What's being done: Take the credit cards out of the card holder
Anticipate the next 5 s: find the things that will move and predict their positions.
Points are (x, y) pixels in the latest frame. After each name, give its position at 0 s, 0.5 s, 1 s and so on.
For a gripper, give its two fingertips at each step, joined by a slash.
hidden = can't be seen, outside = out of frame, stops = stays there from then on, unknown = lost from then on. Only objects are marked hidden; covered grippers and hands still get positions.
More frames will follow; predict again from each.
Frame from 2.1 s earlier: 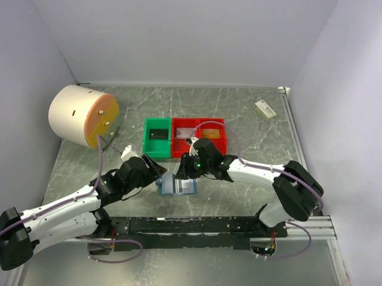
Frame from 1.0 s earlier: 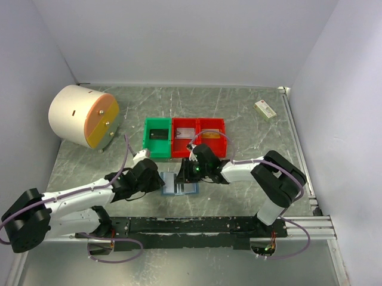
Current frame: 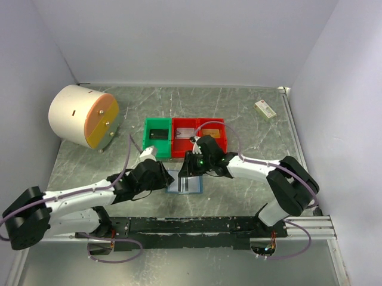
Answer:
robot's left gripper: (168, 180)/(174, 179) (167, 183)/(171, 183) (166, 185)/(169, 184) (167, 186)/(168, 185) (167, 186)/(168, 185) (167, 186)/(169, 186) (170, 185)/(171, 185) (171, 185)/(172, 184) (170, 185)/(171, 185) (177, 183)/(182, 182) (181, 184)/(184, 183)
robot's right gripper: (179, 175)/(183, 175) (180, 178)/(184, 178) (180, 180)/(183, 180) (179, 179)/(182, 180) (178, 179)/(179, 179) (180, 178)/(184, 179) (180, 179)/(182, 179) (183, 179)/(184, 179) (185, 178)/(186, 179) stops

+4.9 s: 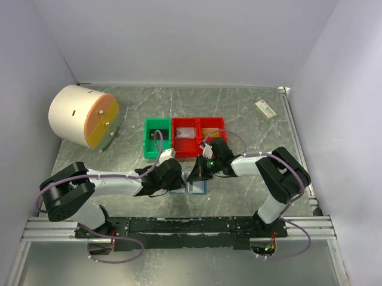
silver card with black stripe: (195, 182) (193, 182) (192, 181) (192, 181) (191, 181) (191, 180) (191, 178) (190, 175) (188, 177) (192, 160) (193, 134)
robot's left gripper: (182, 183)/(184, 183) (180, 184)/(182, 183) (178, 184)/(181, 184) (178, 184)/(180, 184) (176, 185)/(178, 185) (176, 185)/(178, 185) (174, 186)/(176, 186) (172, 185)/(176, 184) (166, 184)/(172, 182) (161, 186)/(174, 183) (149, 162)/(164, 157)
robot's right gripper: (187, 180)/(188, 180) (188, 180)/(188, 180) (190, 178)/(191, 178) (189, 178)/(190, 178) (188, 180)/(189, 180) (185, 182)/(186, 182) (189, 177)/(189, 178) (190, 175)/(191, 176) (187, 178)/(187, 178) (193, 162)/(193, 162) (195, 135)/(196, 135)

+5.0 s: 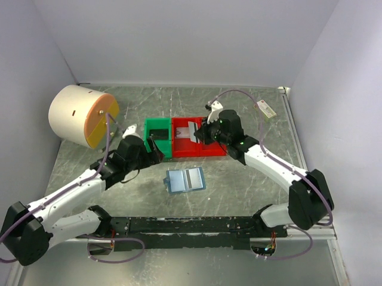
robot's left gripper: (147, 160)/(163, 155) (138, 145)/(155, 141) (128, 146)/(145, 141) (125, 146)/(142, 142) (124, 148)/(142, 143) (124, 148)/(142, 144) (126, 149)/(143, 145) (130, 149)/(146, 145) (148, 148)/(160, 146) (172, 167)/(183, 165) (179, 176)/(189, 174)
robot's right gripper: (195, 134)/(195, 133) (189, 131)/(190, 130) (186, 131)/(186, 130) (188, 129)/(188, 129) (187, 130)/(188, 129) (189, 131)/(189, 128) (188, 135)/(189, 129) (186, 132)/(188, 125) (188, 131)/(196, 129) (192, 162)/(198, 163) (195, 174)/(198, 175)

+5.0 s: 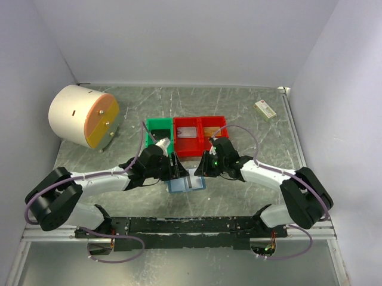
robot's left gripper: (179, 176)/(189, 174) (181, 175)/(190, 174) (182, 177)/(190, 176) (183, 178)/(190, 177) (184, 178)/(190, 177) (185, 179)/(189, 178) (185, 179)/(185, 179) (185, 180)/(187, 179) (184, 179)/(184, 179) stops

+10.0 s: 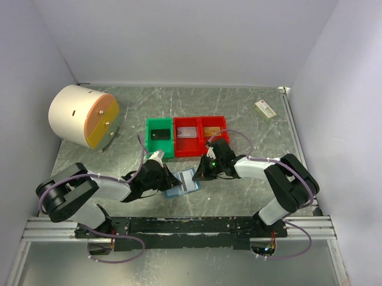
robot's right gripper: (193, 179)/(194, 180) (192, 180)/(194, 181) (192, 179)/(195, 179) (190, 181)/(193, 181) (189, 182)/(191, 183) (188, 184)/(189, 184) (188, 184)/(189, 184) (187, 185)/(188, 185) (187, 185)/(188, 185) (187, 184)/(189, 184) (181, 179)/(183, 179)

